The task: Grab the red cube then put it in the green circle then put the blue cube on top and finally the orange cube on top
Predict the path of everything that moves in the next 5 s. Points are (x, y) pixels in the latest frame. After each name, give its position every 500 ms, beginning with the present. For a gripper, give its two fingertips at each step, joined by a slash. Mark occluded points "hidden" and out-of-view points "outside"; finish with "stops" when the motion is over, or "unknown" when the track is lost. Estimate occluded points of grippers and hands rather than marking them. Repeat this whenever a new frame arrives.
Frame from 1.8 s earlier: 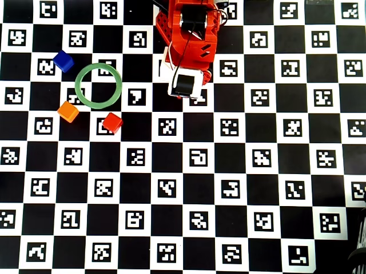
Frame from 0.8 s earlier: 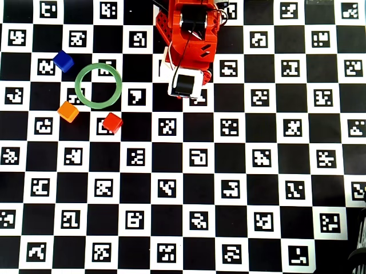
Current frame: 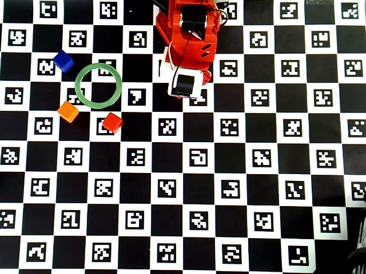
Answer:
red robot gripper: (182, 98)/(178, 98) (182, 98)/(178, 98) (185, 98)/(181, 98) (188, 98)/(184, 98) (191, 94)/(187, 94) (193, 86)/(189, 84) (193, 84)/(189, 81) (173, 98)/(168, 91) (136, 113)/(133, 99) (115, 131)/(115, 99) (113, 143)/(116, 104)

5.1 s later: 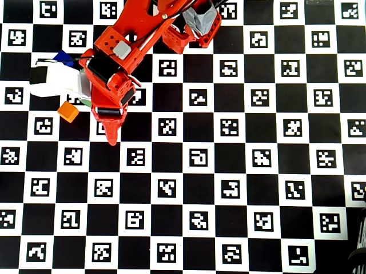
red robot gripper: (113, 144)/(116, 105) (107, 148)/(114, 110) (108, 151)/(114, 113) (107, 153)/(114, 113) (104, 153)/(115, 114) (101, 152)/(115, 115) (98, 150)/(116, 115) (94, 151)/(116, 116) (97, 147)/(116, 116) (108, 130)/(117, 116) (105, 127)/(113, 114)

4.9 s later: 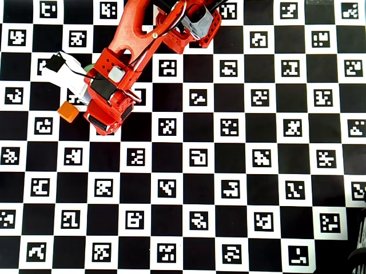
red robot gripper: (108, 128)/(116, 115) (94, 120)/(103, 107) (91, 103)/(97, 88) (88, 86)/(92, 70) (86, 82)/(89, 66) (86, 87)/(90, 71) (92, 92)/(94, 75) stops

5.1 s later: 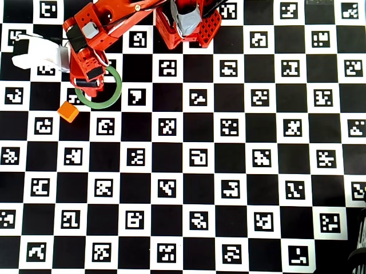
red robot gripper: (94, 94)/(97, 76) (95, 95)/(97, 76) (95, 96)/(97, 77) (95, 96)/(97, 77) (94, 107)/(97, 77) (97, 111)/(98, 76) (95, 110)/(97, 73) (86, 104)/(90, 65) (73, 92)/(80, 54) (60, 80)/(69, 45) (57, 79)/(66, 45)

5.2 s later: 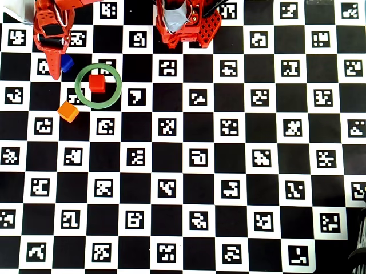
red robot gripper: (56, 79)/(66, 45) (56, 82)/(67, 48) (55, 86)/(67, 51) (53, 89)/(67, 53) (53, 90)/(68, 54) (52, 89)/(68, 54) (51, 88)/(69, 54) (51, 88)/(70, 54) (49, 87)/(70, 54) (46, 87)/(69, 54) (51, 83)/(69, 54)

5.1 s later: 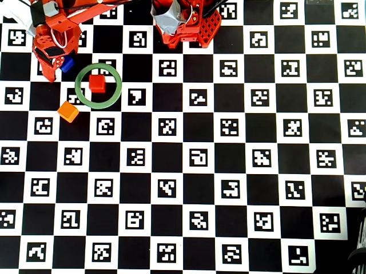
blue cube: (63, 61) (65, 61) (65, 61) (61, 58) (62, 55) (67, 58) (82, 68) (92, 74) (95, 77) stops
red robot gripper: (52, 82)/(69, 54) (57, 74)/(70, 55) (60, 67)/(69, 54) (56, 65)/(65, 51) (57, 62)/(66, 49) (63, 67)/(70, 52) (80, 78)/(85, 62) (91, 84)/(94, 68) (94, 86)/(96, 70) stops

